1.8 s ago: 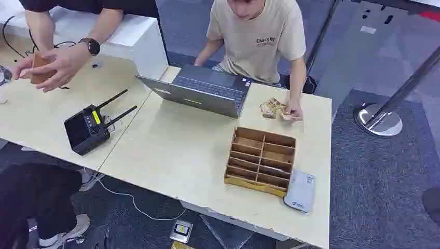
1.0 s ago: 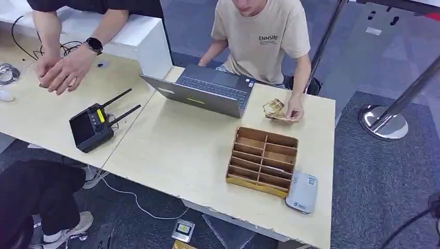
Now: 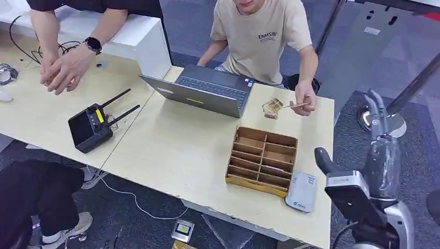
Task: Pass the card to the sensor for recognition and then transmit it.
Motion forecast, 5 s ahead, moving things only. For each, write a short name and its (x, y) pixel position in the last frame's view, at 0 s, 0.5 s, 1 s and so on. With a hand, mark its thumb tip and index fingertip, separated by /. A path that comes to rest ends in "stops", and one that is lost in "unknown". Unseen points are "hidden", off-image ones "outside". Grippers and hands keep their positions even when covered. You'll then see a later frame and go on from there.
yellow printed card: (296, 105) (294, 113) (279, 136) (280, 156) (289, 160) (298, 163) (314, 164) (332, 180) (336, 195) hidden hidden
right robot hand: (319, 149)/(367, 95) (280, 158)/(316, 107) (267, 163)/(297, 122) (268, 170)/(296, 136) (286, 167)/(298, 146) (304, 165)/(302, 155) (321, 169)/(319, 158) (341, 182)/(337, 173) (342, 197)/(339, 187) (322, 197)/(320, 188) (307, 198)/(307, 190)
seated person's right-side hand: (298, 105)/(302, 109) (291, 110)/(300, 113) (281, 127)/(269, 125) (283, 145)/(270, 140) (288, 151)/(274, 150) (295, 156)/(280, 159) (307, 160)/(292, 164) (324, 168)/(308, 167) (309, 139)/(300, 142) (307, 135)/(300, 138) (305, 133)/(299, 136)
leaning person's left hand: (45, 74)/(45, 83) (42, 74)/(43, 85) (38, 74)/(41, 82) stops

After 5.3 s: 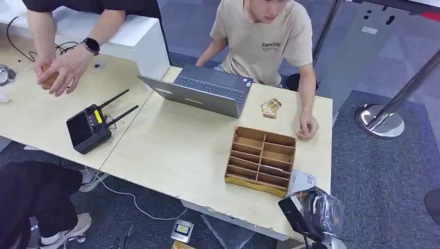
yellow printed card: hidden (271, 223) (245, 245) hidden hidden hidden hidden hidden hidden hidden hidden
yellow printed card: (271, 107) (271, 107) (271, 107) (274, 107) (287, 112) (299, 115) (308, 117) (309, 122) (308, 128) stops
right robot hand: (302, 201)/(303, 192) (305, 204)/(302, 196) (306, 203)/(303, 196) (311, 198)/(314, 190) (324, 174)/(354, 161) (334, 147)/(391, 124) (339, 108)/(420, 55) (323, 114)/(381, 61) (301, 133)/(325, 85) (299, 134)/(310, 100) (301, 132)/(305, 113)
seated person's right-side hand: (305, 133)/(298, 136) (305, 133)/(298, 135) (297, 126)/(293, 129) (271, 101)/(273, 109) (285, 107)/(285, 114) (298, 112)/(294, 117) (305, 112)/(293, 112) (305, 116)/(292, 115) (304, 121)/(291, 119) (298, 121)/(287, 121) (291, 118)/(283, 124)

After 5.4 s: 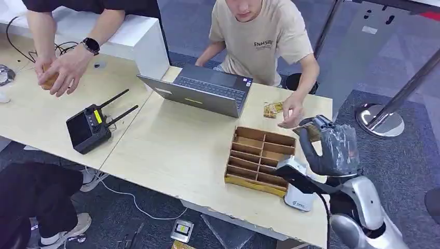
yellow printed card: (307, 132) (307, 159) (306, 180) (302, 180) (302, 180) (302, 179) (302, 178) (302, 179) (302, 180) (311, 162) (342, 120)
right robot hand: (302, 130)/(300, 123) (304, 156)/(300, 149) (304, 177)/(300, 170) (300, 176)/(298, 169) (298, 177)/(296, 169) (298, 176)/(296, 168) (297, 176)/(296, 167) (299, 175)/(300, 169) (299, 176)/(300, 169) (308, 159)/(309, 152) (338, 118)/(353, 106)
seated person's right-side hand: (285, 116)/(279, 125) (298, 123)/(297, 131) (308, 129)/(311, 136) (307, 128)/(311, 136) (306, 127)/(309, 136) (306, 127)/(309, 136) (306, 127)/(309, 136) (306, 127)/(309, 136) (306, 127)/(309, 136) (307, 127)/(310, 136) (319, 124)/(301, 134)

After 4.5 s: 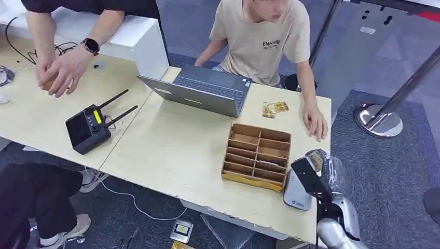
yellow printed card: (311, 162) (342, 120) (338, 72) (318, 77) (318, 80) (304, 90) (285, 104) (277, 111) (272, 114) (269, 116) (270, 117)
yellow printed card: (278, 108) (278, 108) (278, 108) (278, 108) (278, 108) (278, 108) (278, 108) (277, 109) (273, 112) (270, 115) (270, 116)
right robot hand: (308, 159)/(309, 152) (338, 118)/(353, 106) (329, 65)/(328, 55) (309, 75)/(307, 66) (316, 83)/(314, 73) (311, 98)/(318, 69) (315, 107)/(341, 56) (342, 119)/(370, 69) (382, 160)/(391, 97) (402, 188)/(401, 120) (320, 173)/(380, 128)
seated person's right-side hand: (307, 127)/(310, 136) (319, 124)/(301, 134) (329, 105)/(324, 118) (307, 96)/(305, 113) (314, 76)/(308, 95) (308, 87)/(305, 100) (292, 101)/(297, 107) (282, 106)/(285, 113) (274, 108)/(277, 115) (272, 116)/(273, 132) (260, 101)/(266, 116)
leaning person's right hand: (50, 69)/(39, 85) (49, 66)/(39, 83) (47, 65)/(45, 88) (45, 63)/(41, 85) (46, 67)/(38, 83) (48, 70)/(37, 84) (48, 72)/(39, 86) (50, 72)/(40, 87) (51, 72)/(42, 88) (54, 74)/(47, 90) (52, 73)/(39, 87)

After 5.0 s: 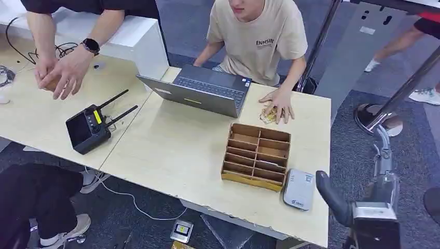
yellow printed card: (270, 117) (272, 122) (274, 122) (282, 123) (286, 121) (287, 118) (288, 116) (290, 115) (291, 114) (287, 114) (288, 117)
yellow printed card: (270, 116) (272, 122) (274, 122) (282, 123) (286, 121) (287, 118) (288, 116) (290, 115) (291, 114) (287, 114) (285, 119)
yellow printed card: (269, 115) (271, 122) (274, 122) (282, 123) (286, 121) (287, 118) (288, 116) (290, 115) (291, 114) (287, 114) (285, 119)
white handheld controller: hidden hidden hidden hidden hidden hidden hidden (1, 212) (9, 210) (19, 213) (20, 214)
right robot hand: (320, 173)/(380, 128) (282, 180)/(325, 138) (271, 180)/(301, 138) (273, 174)/(282, 153) (272, 176)/(280, 153) (269, 179)/(281, 149) (271, 177)/(279, 152) (271, 175)/(279, 152) (272, 169)/(276, 153) (277, 166)/(280, 155) (278, 167)/(284, 150)
seated person's right-side hand: (260, 101)/(266, 116) (268, 120)/(275, 127) (269, 119)/(276, 128) (279, 120)/(283, 126) (286, 120)/(285, 126) (286, 119)/(283, 126) (286, 118)/(282, 126) (287, 118)/(280, 125) (287, 116)/(280, 123) (283, 118)/(278, 124) (285, 117)/(283, 123)
leaning person's left hand: (41, 76)/(41, 85) (40, 78)/(42, 86) (39, 78)/(41, 86) (39, 78)/(41, 86) (40, 77)/(41, 86) (41, 77)/(41, 85) (40, 76)/(41, 84) (52, 72)/(46, 82) (51, 70)/(49, 87) stops
leaning person's right hand: (52, 73)/(39, 87) (51, 71)/(38, 85) (50, 71)/(38, 85) (51, 71)/(38, 85) (51, 71)/(40, 84) (52, 71)/(42, 86) (53, 71)/(46, 89) (58, 72)/(54, 94) (58, 70)/(55, 94) (57, 69)/(51, 91) (55, 68)/(47, 89)
operator's hand: outside outside outside outside outside outside outside (2, 219)/(6, 226) (12, 210)/(20, 217) (8, 215)/(27, 211) (10, 215)/(30, 212)

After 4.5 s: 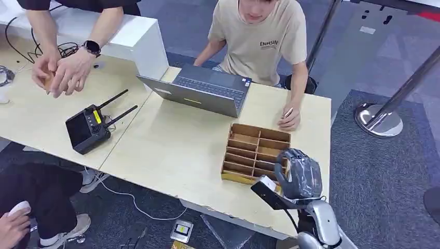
yellow printed card: (287, 114) (288, 117) (289, 121) (283, 124) (285, 125) (281, 127) stops
yellow printed card: (287, 114) (285, 119) (283, 123) (281, 127) stops
yellow printed card: (287, 114) (285, 119) (282, 124) (280, 127) stops
brown divided organizer box: (256, 157) (256, 156) (256, 155) (256, 155) (265, 151) (263, 157) stops
yellow printed card: (270, 164) (270, 163) (270, 161) (270, 160) (278, 155) (279, 160) hidden hidden hidden hidden hidden
brown cardboard piece: (49, 81) (46, 80) (42, 80) (40, 80) (43, 79) (47, 84) (45, 83) (42, 82) (42, 82) (49, 82) (50, 79)
white handheld controller: (19, 213) (20, 214) (22, 215) (19, 214) (3, 208) (1, 205) (2, 208) (3, 211) (4, 213) (5, 215) (6, 217)
right robot hand: (277, 166)/(280, 155) (278, 167)/(284, 150) (279, 169)/(289, 144) (279, 170)/(294, 138) (275, 172)/(289, 142) (274, 167)/(285, 137) (274, 165)/(284, 138) (275, 163)/(283, 139) (275, 162)/(282, 141) (276, 164)/(280, 148) (277, 170)/(278, 160)
seated person's right-side hand: (283, 118)/(278, 124) (285, 117)/(283, 123) (287, 117)/(289, 122) (278, 118)/(283, 124) (287, 126)/(294, 129) (283, 127)/(289, 133) (286, 129)/(293, 136) (289, 131)/(297, 139) (291, 132)/(300, 141) (291, 132)/(301, 143) (291, 132)/(300, 145)
leaning person's left hand: (52, 69)/(45, 85) (48, 70)/(40, 84) (45, 71)/(35, 83) (43, 72)/(32, 83) (45, 72)/(37, 83) (49, 72)/(41, 85) (48, 72)/(40, 83) (47, 72)/(38, 81) (46, 73)/(38, 81) (47, 74)/(41, 86) (46, 74)/(42, 87)
leaning person's right hand: (57, 69)/(51, 91) (55, 68)/(47, 89) (53, 67)/(43, 86) (52, 66)/(40, 83) (52, 67)/(41, 85) (54, 71)/(42, 89) (53, 71)/(41, 88) (52, 71)/(40, 86) (51, 72)/(40, 85) (53, 72)/(42, 87) (54, 72)/(43, 89)
operator's hand: (8, 215)/(27, 211) (10, 215)/(30, 212) (11, 215)/(32, 212) (8, 215)/(29, 212) (3, 208)/(10, 216) (1, 212)/(7, 217) (3, 213)/(8, 219) (5, 214)/(10, 221) (7, 215)/(11, 223) (10, 216)/(12, 225) (12, 217)/(14, 227)

